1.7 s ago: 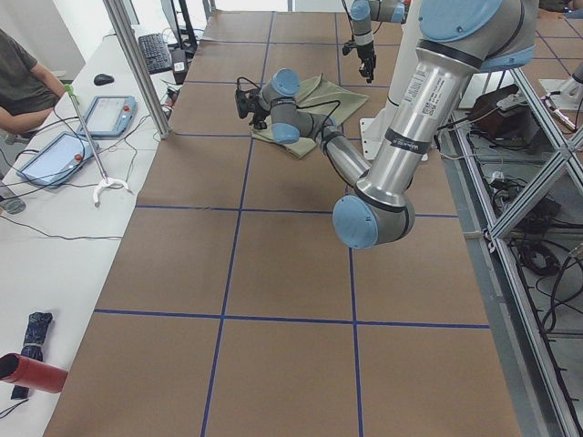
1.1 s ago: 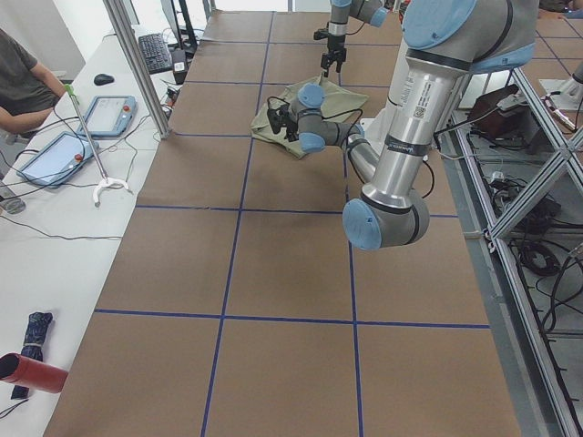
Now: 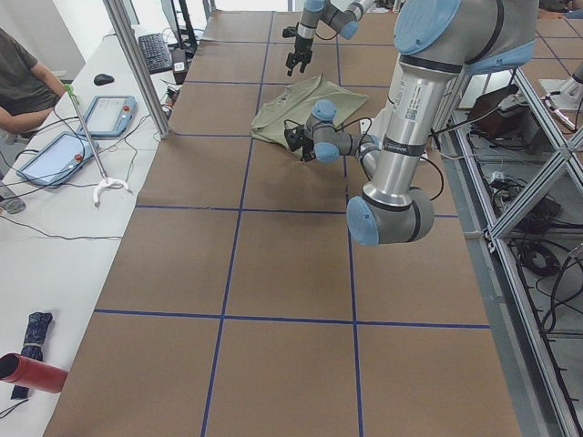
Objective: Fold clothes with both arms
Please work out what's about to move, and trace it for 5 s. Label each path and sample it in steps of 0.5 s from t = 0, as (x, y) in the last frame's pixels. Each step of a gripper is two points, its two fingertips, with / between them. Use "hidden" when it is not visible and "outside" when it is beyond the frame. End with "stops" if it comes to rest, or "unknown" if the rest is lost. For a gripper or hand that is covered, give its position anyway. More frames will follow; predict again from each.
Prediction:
olive green shirt: (305, 113) (305, 113) (302, 117) (296, 124) (282, 133) (268, 141) stops
robot's left gripper: (302, 161)/(297, 150) (302, 161)/(298, 151) (299, 156)/(299, 156) (273, 162)/(273, 161) (215, 159)/(215, 158) (197, 154)/(197, 151) (206, 163)/(206, 155) (214, 167)/(215, 159) stops
robot's right gripper: (290, 77)/(301, 74) (290, 78)/(302, 74) (290, 78)/(302, 75) (290, 78)/(301, 75) (289, 78)/(301, 75) (289, 78)/(301, 75) (289, 86)/(300, 83) (304, 110)/(310, 102) (314, 124)/(314, 112) (317, 128)/(315, 114) (319, 128)/(315, 114)

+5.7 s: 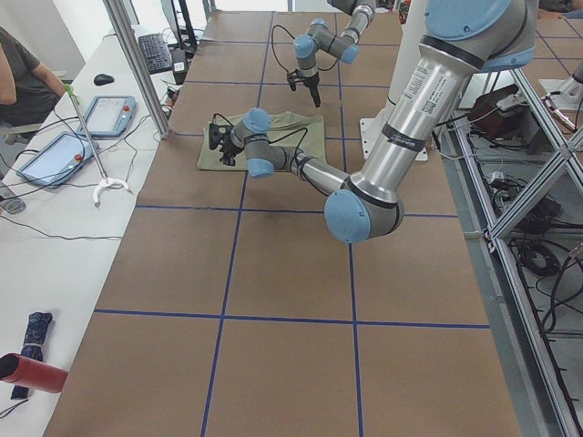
robot's right gripper: (318, 108)/(314, 95) (315, 110)/(310, 97) (306, 122)/(302, 110) (303, 126)/(299, 113) (300, 114)/(296, 101) (298, 103)/(294, 90) (284, 120)/(282, 106) (277, 127)/(275, 113) (271, 123)/(269, 109) (265, 107)/(262, 94) (268, 108)/(268, 95)

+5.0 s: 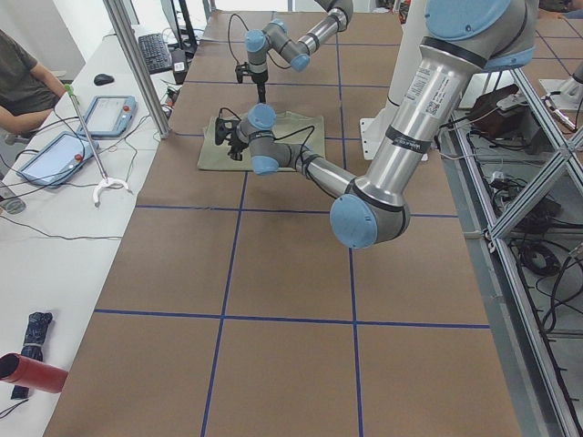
robot's left gripper: (230, 154)/(230, 145) (230, 153)/(230, 144) (230, 153)/(230, 144) (230, 152)/(230, 143) (231, 151)/(231, 142) (232, 151)/(232, 142) (234, 151)/(234, 141) (234, 150)/(234, 141) (234, 150)/(234, 141) (234, 148)/(234, 139) (257, 142)/(255, 132)
robot's right gripper: (268, 108)/(268, 95) (286, 114)/(294, 104) (299, 120)/(311, 114) (306, 124)/(318, 117) (308, 124)/(319, 118) (311, 125)/(318, 121) (312, 125)/(318, 121) (314, 124)/(317, 122) (316, 123)/(316, 123) (316, 120)/(317, 119) (319, 116)/(319, 116)

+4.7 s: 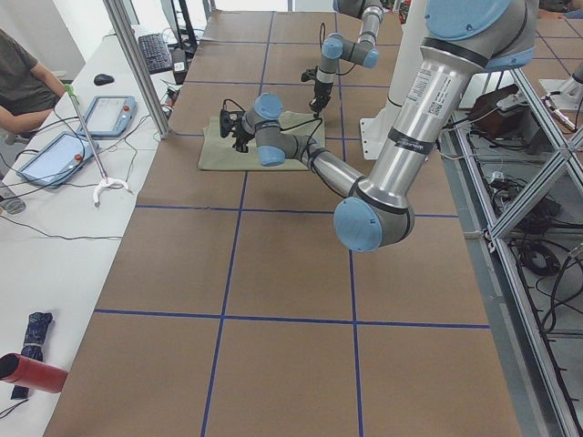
olive green shirt: (264, 143) (267, 142) (270, 140) (272, 139) (272, 139) (275, 138) (280, 135) (282, 134) (278, 134) (275, 135) (272, 136)
robot's left gripper: (238, 145)/(237, 136) (279, 146)/(276, 135) (318, 160)/(312, 148) (334, 166)/(328, 155) (337, 165)/(332, 155) (334, 158)/(334, 158) (339, 146)/(338, 145) (351, 119)/(351, 118) (322, 106)/(322, 105) (288, 119)/(288, 118) (271, 128)/(271, 127)
robot's right gripper: (316, 118)/(317, 118) (322, 115)/(322, 115) (324, 115)/(325, 114) (325, 114)/(325, 114) (325, 114)/(325, 114) (325, 114)/(326, 114) (332, 111)/(332, 111) (338, 96)/(338, 96) (312, 91)/(313, 91) (287, 94)/(287, 94) (272, 102)/(273, 102)

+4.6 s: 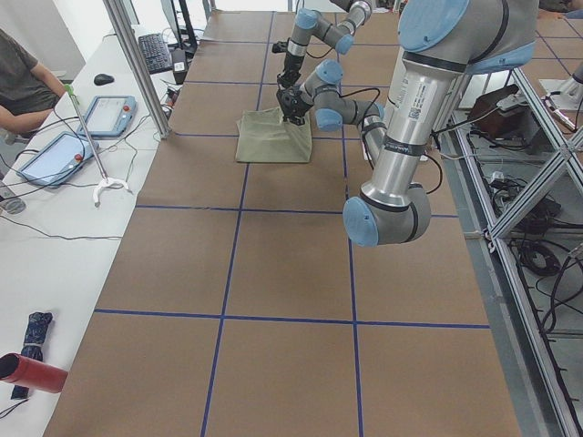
robot's left gripper: (285, 120)/(285, 120) (268, 129)/(268, 129) (252, 141)/(252, 141) (226, 159)/(225, 152) (222, 161)/(222, 152) (207, 182)/(211, 172) (191, 202)/(198, 191) (208, 217)/(217, 202) (214, 248)/(226, 223) (222, 270)/(236, 242) (227, 277)/(241, 249)
robot's right gripper: (284, 95)/(285, 95) (271, 103)/(271, 103) (259, 109)/(260, 108) (230, 99)/(239, 93) (229, 78)/(237, 72) (240, 45)/(244, 38) (250, 21)/(251, 14) (263, 18)/(263, 11) (277, 15)/(277, 8) stops

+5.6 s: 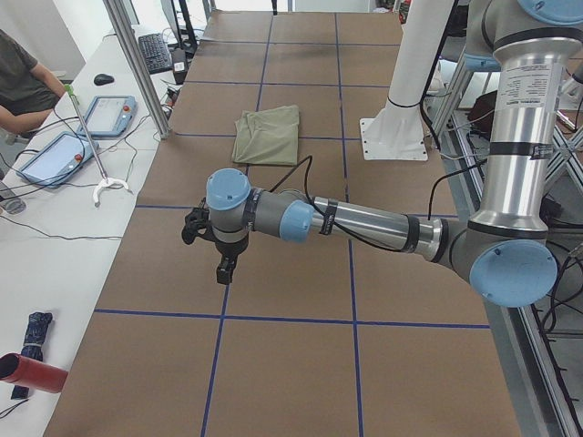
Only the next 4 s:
robot's left gripper: (228, 280)/(239, 251) (228, 280)/(238, 250) (226, 279)/(237, 250) (225, 280)/(237, 251) (223, 276)/(235, 247) (220, 270)/(233, 241) (219, 263)/(232, 236) stops

